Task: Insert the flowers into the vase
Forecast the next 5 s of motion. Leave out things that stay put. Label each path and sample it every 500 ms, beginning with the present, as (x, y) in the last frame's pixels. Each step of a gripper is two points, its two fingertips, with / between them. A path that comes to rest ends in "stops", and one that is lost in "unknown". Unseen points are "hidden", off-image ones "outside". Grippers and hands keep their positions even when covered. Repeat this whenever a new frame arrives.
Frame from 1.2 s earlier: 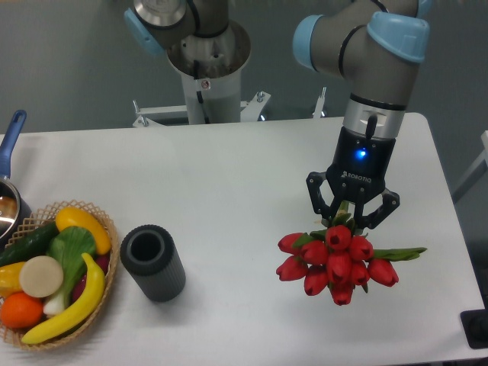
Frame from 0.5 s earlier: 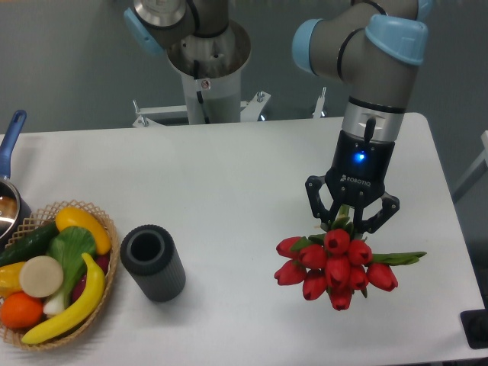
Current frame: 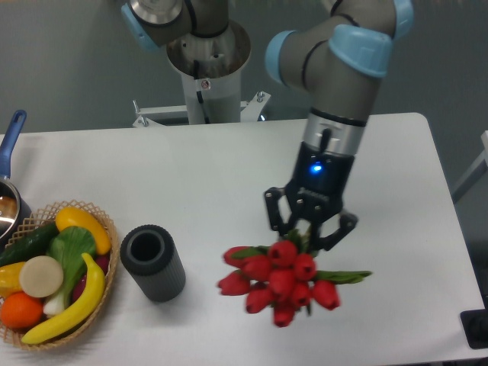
red tulip bouquet: (284, 274) (216, 249) (140, 223) (73, 207) (61, 213) (61, 223) (67, 234) (80, 237) (95, 232) (111, 233) (121, 234)
gripper: (304, 265)/(283, 257) (239, 266)/(219, 252) (178, 246)/(160, 228) (101, 236)/(87, 216) (92, 238)/(80, 218) (91, 250)/(80, 230) (94, 257)/(83, 237) (105, 259)/(94, 239) (120, 254)/(110, 236) (130, 257)/(120, 239) (136, 255)/(126, 237)

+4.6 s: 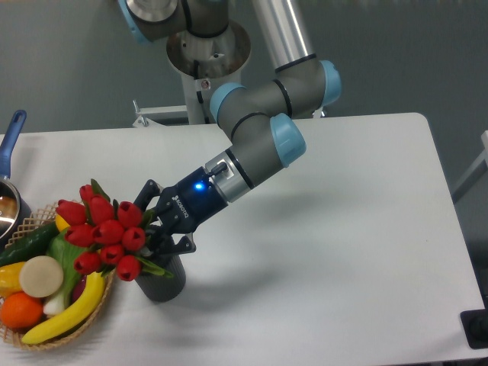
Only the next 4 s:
red tulip bouquet: (112, 233) (122, 234) (137, 237) (150, 240) stops
gripper: (131, 257)/(121, 239) (137, 255)/(127, 237) (151, 257)/(139, 237) (162, 263)/(141, 230) (171, 263)/(144, 222) (187, 259)/(157, 221) (250, 247)/(215, 220) (384, 191)/(332, 183) (416, 129)/(367, 121)

